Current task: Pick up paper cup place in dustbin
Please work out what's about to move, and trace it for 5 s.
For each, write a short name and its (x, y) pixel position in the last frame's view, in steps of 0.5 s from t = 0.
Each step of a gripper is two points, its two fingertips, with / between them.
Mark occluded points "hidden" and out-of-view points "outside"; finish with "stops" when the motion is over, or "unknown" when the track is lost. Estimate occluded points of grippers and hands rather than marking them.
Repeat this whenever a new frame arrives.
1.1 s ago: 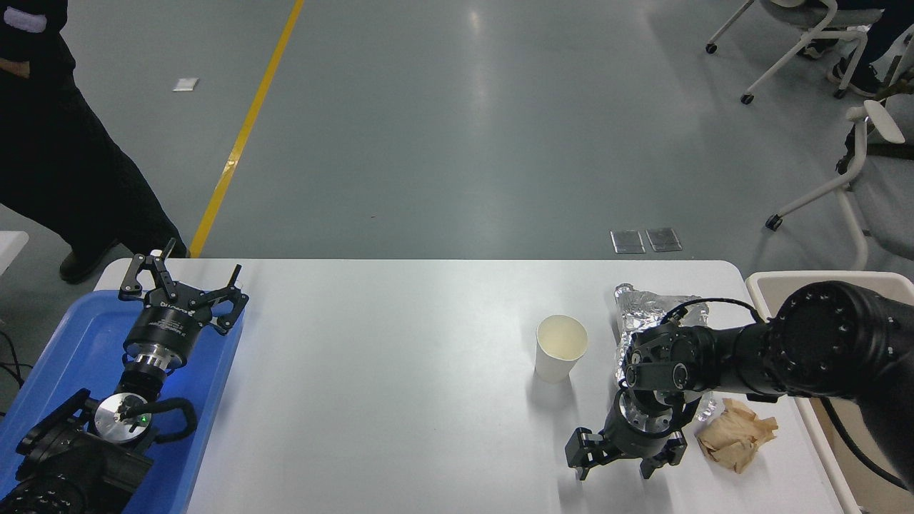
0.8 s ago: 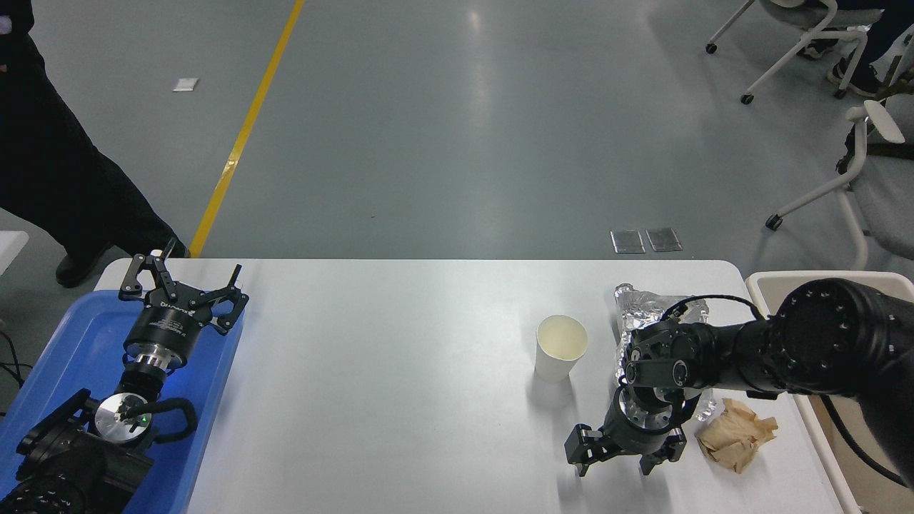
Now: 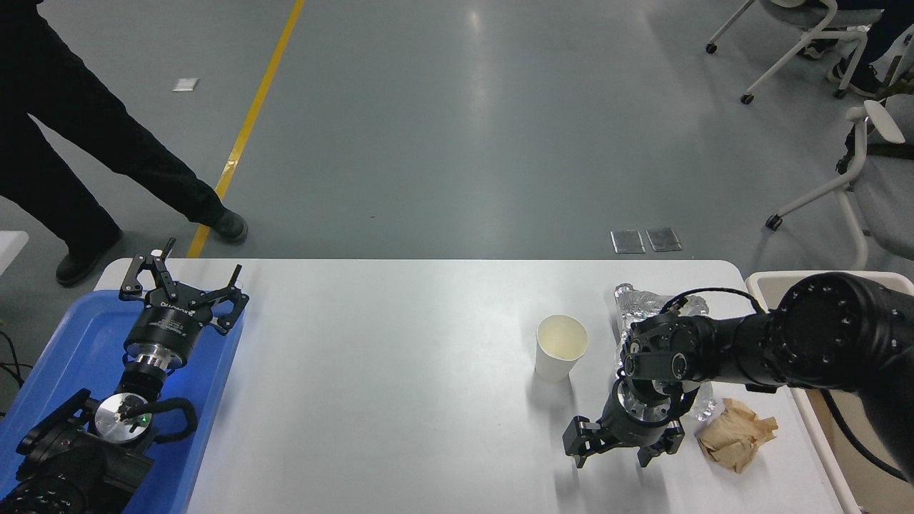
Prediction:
white paper cup: (560, 348) (560, 348) (560, 348) (560, 348) (560, 348) (560, 348) (560, 348) (560, 348) (559, 349) (560, 348) (585, 318)
robot's right gripper: (585, 462)/(644, 461) (583, 441)/(644, 439) (624, 410)/(694, 405) (615, 356)/(695, 363) (607, 284)/(690, 296) (607, 255)/(680, 273) (579, 318)/(637, 324) (565, 340)/(608, 345) (587, 349)/(587, 349) (583, 353)/(583, 353) (618, 317)/(618, 317)

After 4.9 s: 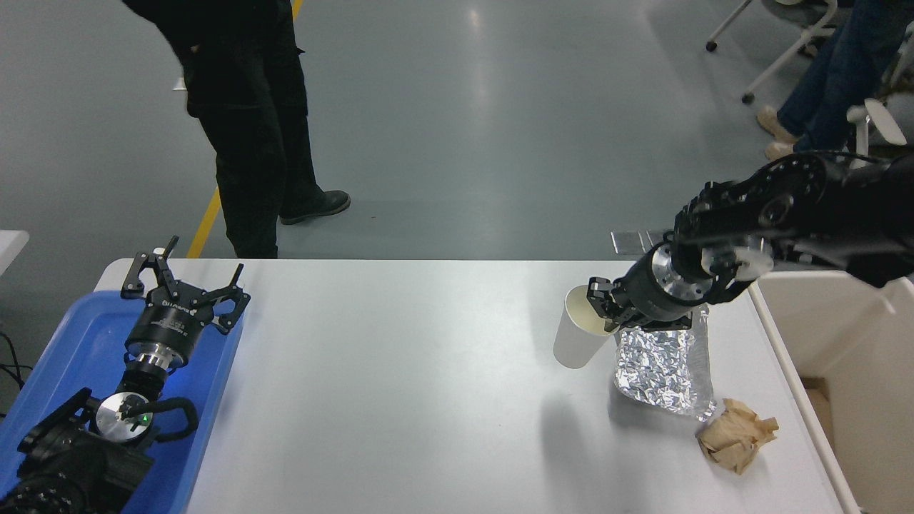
white paper cup: (583, 327) (601, 267) (672, 242) (834, 270) hidden hidden hidden (837, 463) hidden hidden hidden
robot's right gripper: (615, 326)/(615, 326) (640, 260)/(640, 260) (697, 245)/(697, 245) (890, 285)/(890, 285) outside outside outside outside (908, 352)/outside (816, 310)/(889, 349) (701, 280)/(781, 293)

